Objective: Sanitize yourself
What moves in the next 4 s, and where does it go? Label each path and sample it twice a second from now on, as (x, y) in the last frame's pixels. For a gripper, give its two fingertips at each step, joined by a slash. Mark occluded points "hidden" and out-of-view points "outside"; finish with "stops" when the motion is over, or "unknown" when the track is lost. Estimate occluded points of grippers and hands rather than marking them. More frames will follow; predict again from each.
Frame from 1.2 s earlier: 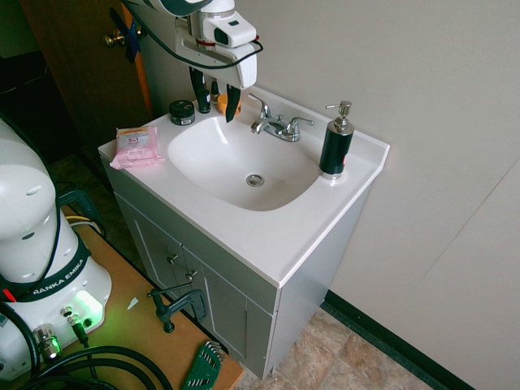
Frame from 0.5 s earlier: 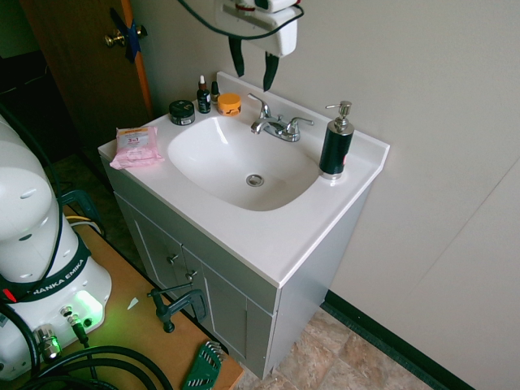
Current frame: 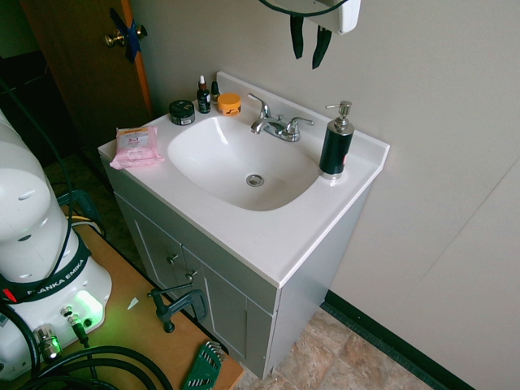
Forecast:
gripper: (319, 65)/(299, 53) (342, 82)/(332, 75) (347, 95)/(346, 94) (348, 101)/(348, 101) (347, 105)/(347, 105) (332, 77)/(332, 77) (277, 95)/(277, 95) (242, 118)/(242, 118) (244, 120)/(234, 113)

